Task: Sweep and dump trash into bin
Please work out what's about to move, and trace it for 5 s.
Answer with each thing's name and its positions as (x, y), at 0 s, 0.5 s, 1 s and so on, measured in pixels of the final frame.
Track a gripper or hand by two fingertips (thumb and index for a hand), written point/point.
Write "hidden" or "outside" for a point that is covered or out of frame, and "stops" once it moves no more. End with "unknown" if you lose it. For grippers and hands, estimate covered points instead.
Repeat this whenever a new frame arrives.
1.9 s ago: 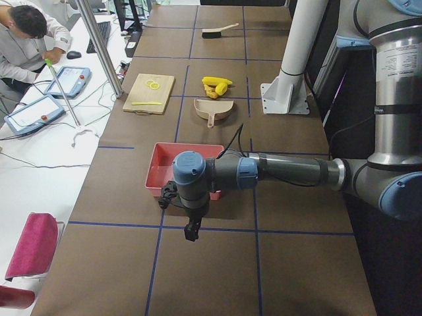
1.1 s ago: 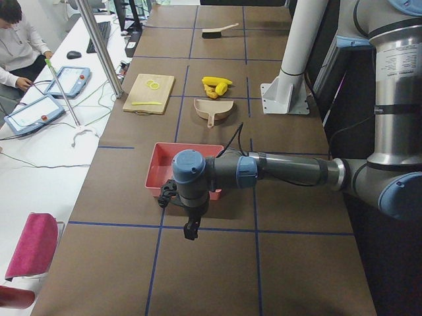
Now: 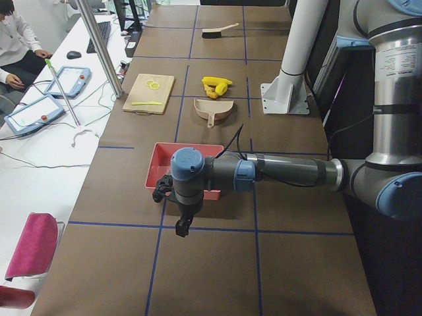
robot's left gripper: (186, 233)/(197, 210) (179, 228)/(190, 206) (177, 227)/(189, 205) (176, 225)/(188, 204) (176, 226)/(188, 204) (176, 226)/(189, 205) (176, 225)/(188, 204) (161, 197)/(179, 182) (167, 148)/(187, 142) (187, 111)/(205, 110) (202, 108)/(219, 107)
robot's right gripper: (219, 4)/outside (218, 5)/(216, 1) (218, 14)/(217, 9) (224, 28)/(223, 22) (226, 35)/(225, 30) (227, 36)/(226, 33) (226, 36)/(226, 34) stops

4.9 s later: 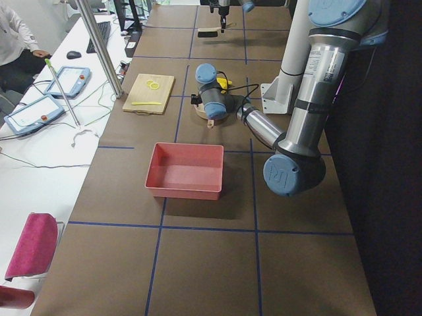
beige dustpan: (213, 110) (213, 110) (213, 110) (213, 109) (212, 108) (209, 107) (202, 105) (205, 105) (208, 106) (212, 107) (212, 106)
robot's left gripper: (199, 106)/(216, 105) (204, 114)/(221, 113) (204, 118)/(220, 117) (208, 121)/(224, 120) (210, 120)/(222, 119) (208, 115)/(214, 115) (201, 114)/(207, 114) (204, 113)/(210, 113) (212, 114)/(218, 114) stops

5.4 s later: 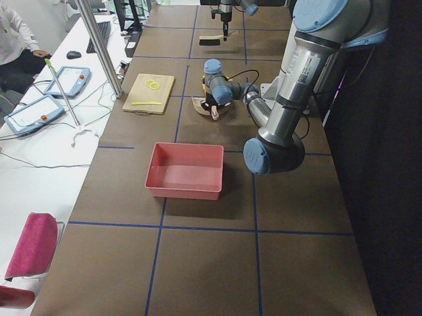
wooden brush with black bristles: (214, 39) (217, 51) (218, 63) (219, 74) (220, 84) (218, 90) (218, 91) (218, 91) (218, 89) (219, 87) (220, 84)
yellow corn cob: (217, 78) (217, 78) (215, 83) (213, 88) (212, 94) (211, 99) stops
tan ginger root: (207, 90) (207, 90) (204, 91) (201, 93) (198, 96) (199, 100) stops
robot's right gripper: (226, 43)/(226, 42) (230, 55)/(230, 53) (234, 71)/(234, 70) (235, 86)/(235, 84) (235, 93)/(235, 91) (234, 96)/(234, 94) (234, 98)/(234, 96) (234, 98)/(234, 96) (234, 97)/(234, 96) (236, 91)/(236, 90) (236, 90)/(236, 88)

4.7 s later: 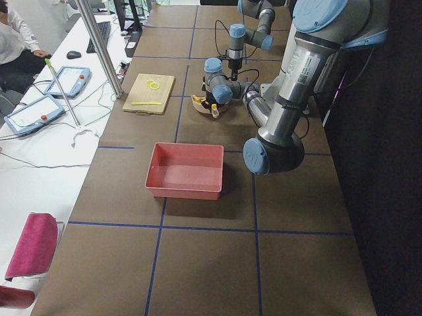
wooden brush with black bristles: (220, 86) (220, 82) (220, 78) (219, 75) stops
beige dustpan: (210, 106) (210, 106) (210, 104) (208, 101) (205, 97) (196, 96) (183, 97) (171, 99) (162, 114) (157, 130) (153, 146)
yellow corn cob: (211, 99) (211, 99) (211, 96) (210, 93) (208, 88) (200, 85) (189, 84) (178, 83) (171, 97) (167, 112) (163, 128)
tan ginger root: (198, 100) (198, 99) (197, 96) (195, 93) (191, 89) (182, 88) (169, 89) (156, 91) (149, 98) hidden hidden
hand on the left: (2, 14)/(5, 11) (2, 14)/(5, 11) (5, 13)/(8, 11) (8, 12)/(12, 10) (12, 27)/(16, 30) outside outside outside outside outside outside
robot's left gripper: (211, 112)/(217, 111) (211, 112)/(217, 112) (211, 111)/(216, 110) (210, 108)/(215, 107) (208, 105)/(214, 104) (201, 102)/(207, 100) (190, 102)/(196, 100) (174, 110)/(181, 109) (160, 129)/(167, 127) (150, 148)/(158, 146) (143, 159)/(151, 158)
robot's right gripper: (236, 90)/(236, 89) (236, 89)/(236, 87) (237, 82)/(237, 80) (235, 80)/(235, 78) (234, 76)/(234, 74) stops

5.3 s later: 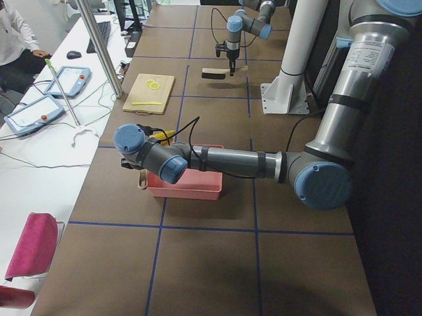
beige dustpan: (150, 155) (153, 166) (156, 176) (159, 182) (162, 183) (165, 183) (167, 184) (168, 184) (162, 166) (157, 145) (169, 127)
yellow corn cob: (160, 136) (163, 152) (166, 168) (169, 175) (171, 173) (173, 172) (173, 170) (171, 169) (169, 171) stops
yellow lumpy toy vegetable: hidden hidden (166, 182) (167, 182) (171, 181) (175, 179) (178, 177) (181, 174) stops
robot's left gripper: (142, 168)/(150, 168) (141, 182)/(149, 182) (142, 189)/(150, 191) (143, 192)/(151, 193) (147, 187)/(156, 188) (144, 190)/(152, 192) (143, 195)/(151, 197) (147, 192)/(155, 195) (153, 176)/(161, 177) (152, 158)/(160, 158) (166, 137)/(173, 137)

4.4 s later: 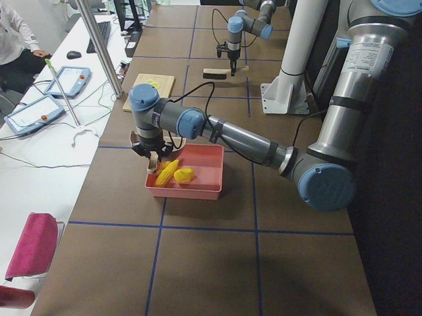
beige dustpan: (156, 147) (167, 129) (182, 114) (201, 108) (209, 106) (213, 105) stops
hand on the left: outside outside outside outside (6, 25)/(10, 24) (7, 28)/(11, 28) (9, 34)/(13, 36) (13, 43)/(17, 47) (24, 59)/(25, 64) (34, 75)/(33, 81) (37, 78)/(35, 84)
robot's left gripper: (152, 161)/(160, 161) (163, 139)/(171, 139) (182, 122)/(188, 122) (198, 117)/(204, 116) (210, 115)/(216, 115) (211, 112)/(220, 112) (208, 109)/(221, 109) (200, 103)/(216, 103) (179, 111)/(196, 110) (162, 138)/(180, 133) (158, 183)/(175, 170)

